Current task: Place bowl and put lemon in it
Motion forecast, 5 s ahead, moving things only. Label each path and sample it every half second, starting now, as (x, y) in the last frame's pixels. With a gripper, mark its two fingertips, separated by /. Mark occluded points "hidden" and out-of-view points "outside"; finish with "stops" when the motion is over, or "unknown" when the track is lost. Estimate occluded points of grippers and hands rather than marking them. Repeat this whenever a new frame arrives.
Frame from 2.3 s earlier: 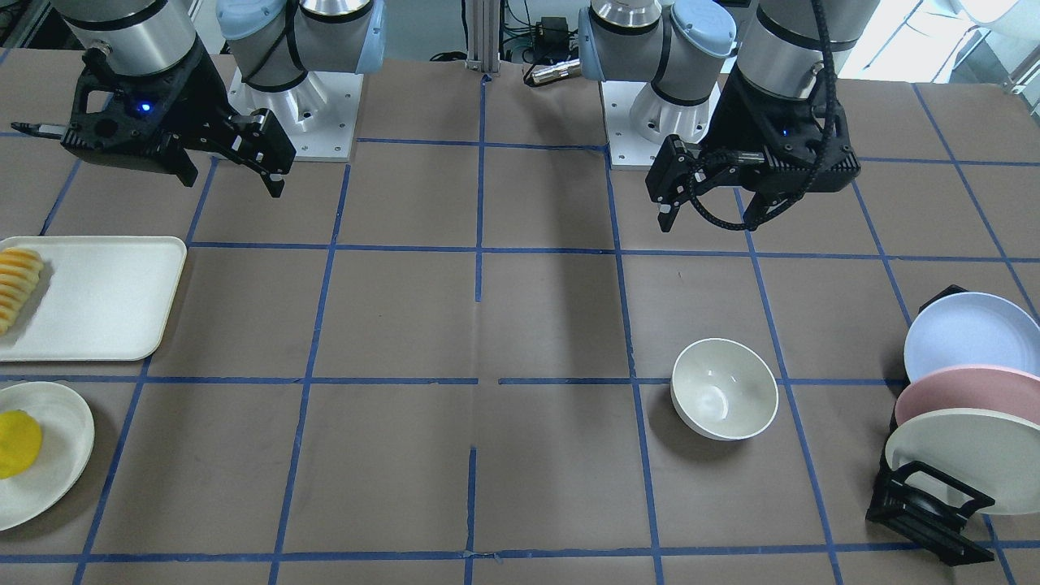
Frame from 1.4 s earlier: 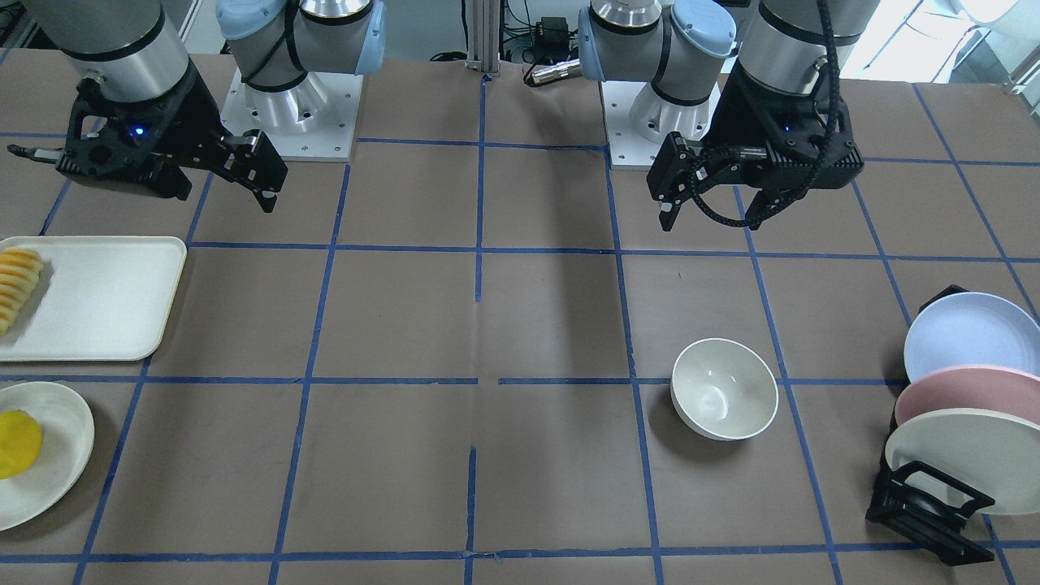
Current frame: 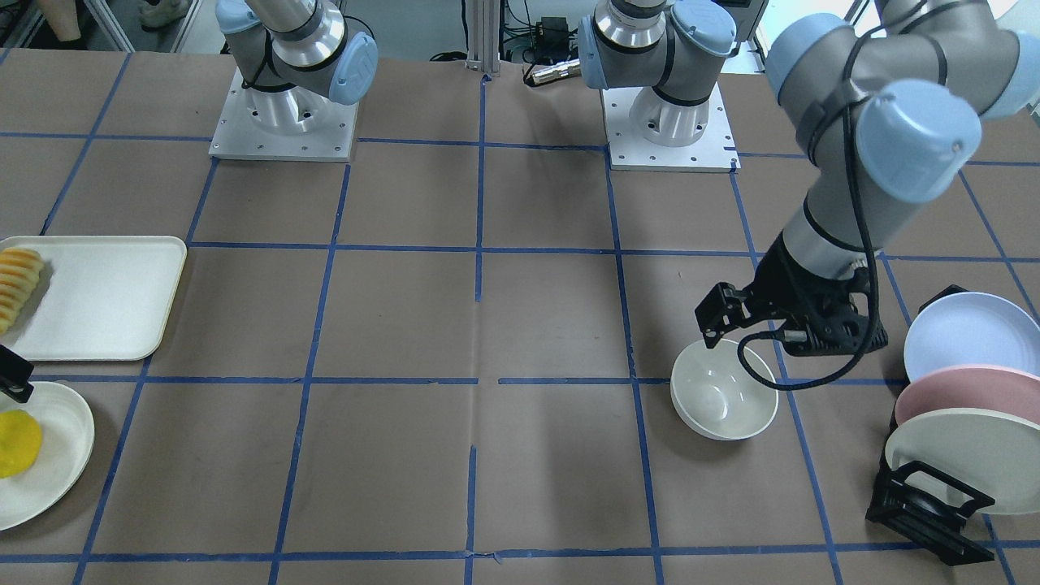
white bowl: (725, 388) (725, 388) (721, 389) (682, 391) (642, 394) (564, 394) (461, 393) (421, 387) (426, 384) (443, 386) (453, 387)
yellow lemon: (13, 444) (13, 444) (13, 444) (11, 444) (9, 444) (17, 428) (30, 404) (86, 386) (146, 375) (195, 367) (247, 360)
robot's left gripper: (777, 335)/(710, 338) (795, 393)/(734, 392) (783, 401)/(732, 401) (755, 394)/(740, 395) (717, 397)/(717, 397) (595, 401)/(595, 401) (496, 399)/(496, 399) (466, 384)/(466, 384) (506, 391)/(506, 391) (516, 384)/(513, 384) (546, 374)/(490, 372)
robot's right gripper: (24, 393)/outside (35, 421)/outside (38, 439)/outside (43, 440)/outside (36, 440)/outside (10, 422)/outside (42, 395)/outside (133, 373)/(79, 370) (185, 362)/(132, 359) (230, 354)/(179, 350) (270, 350)/(218, 344)

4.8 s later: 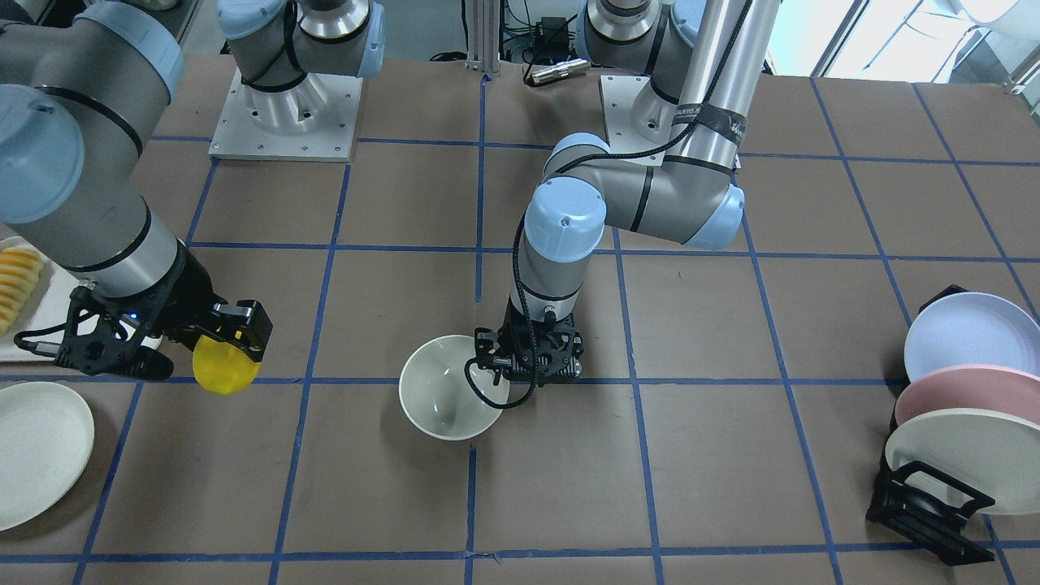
yellow lemon: (224, 362) (279, 356) (348, 360) (400, 376) (448, 395) stops
robot's left gripper: (532, 382)/(498, 380) (572, 360)/(508, 359) (652, 296)/(580, 297) (691, 250)/(616, 251) (718, 243)/(641, 247) stops
robot's right gripper: (258, 352)/(207, 347) (307, 347)/(256, 340) (390, 353)/(341, 347) (449, 380)/(403, 374) (471, 386)/(428, 380) (472, 387)/(429, 381) (480, 387)/(417, 379) (426, 371)/(358, 358) (329, 311)/(255, 293) (278, 260)/(200, 242) (260, 233)/(181, 220)

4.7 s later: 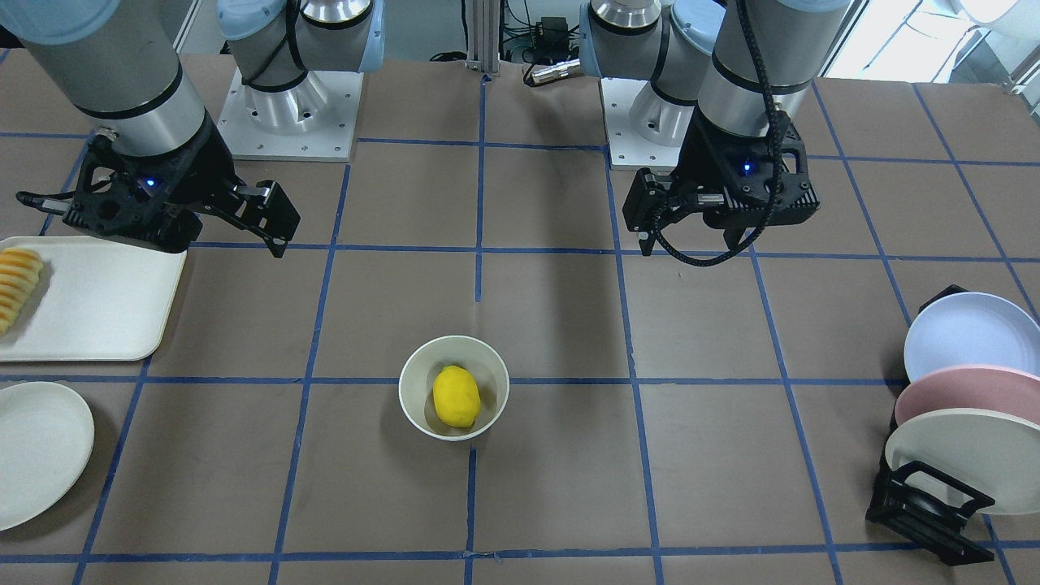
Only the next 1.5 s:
robot's right gripper: (278, 250)/(200, 234) (255, 229)/(176, 216) (251, 226)/(171, 212) (249, 223)/(169, 209)

